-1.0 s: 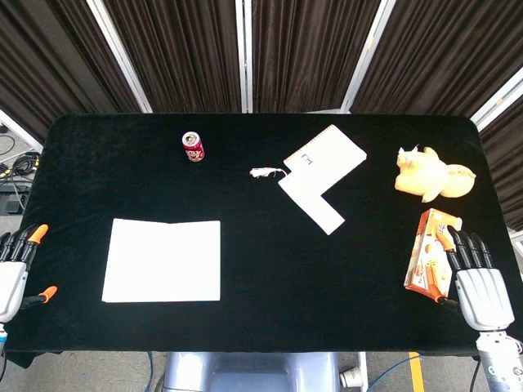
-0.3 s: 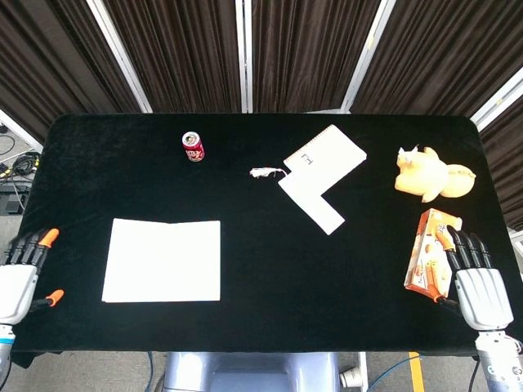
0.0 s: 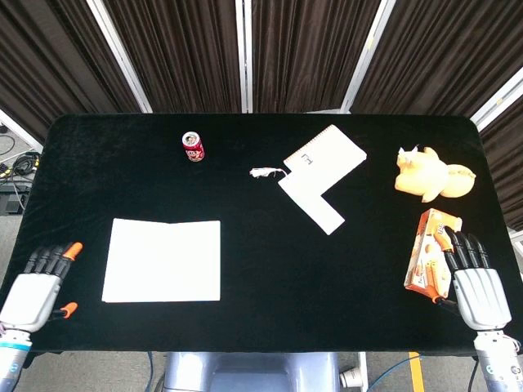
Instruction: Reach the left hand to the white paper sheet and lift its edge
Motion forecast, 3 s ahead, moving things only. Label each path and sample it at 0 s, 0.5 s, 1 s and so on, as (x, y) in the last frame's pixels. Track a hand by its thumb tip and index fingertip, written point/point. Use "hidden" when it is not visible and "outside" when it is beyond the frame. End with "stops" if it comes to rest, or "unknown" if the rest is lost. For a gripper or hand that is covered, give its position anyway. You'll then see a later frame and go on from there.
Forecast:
white paper notebook: (163, 261) (163, 261) (163, 261) (163, 261) (166, 256) (171, 252) (183, 255)
left hand: (75, 305)/(80, 245) (103, 316)/(119, 261) (115, 306)/(135, 258) (120, 302)/(144, 256) (121, 295)/(145, 250) (129, 282)/(154, 237) (148, 272)/(178, 226)
right hand: (429, 287)/(436, 234) (432, 286)/(440, 231) (433, 284)/(444, 229) (433, 283)/(445, 229) (433, 283)/(445, 229) (433, 283)/(446, 230) (435, 283)/(450, 229)

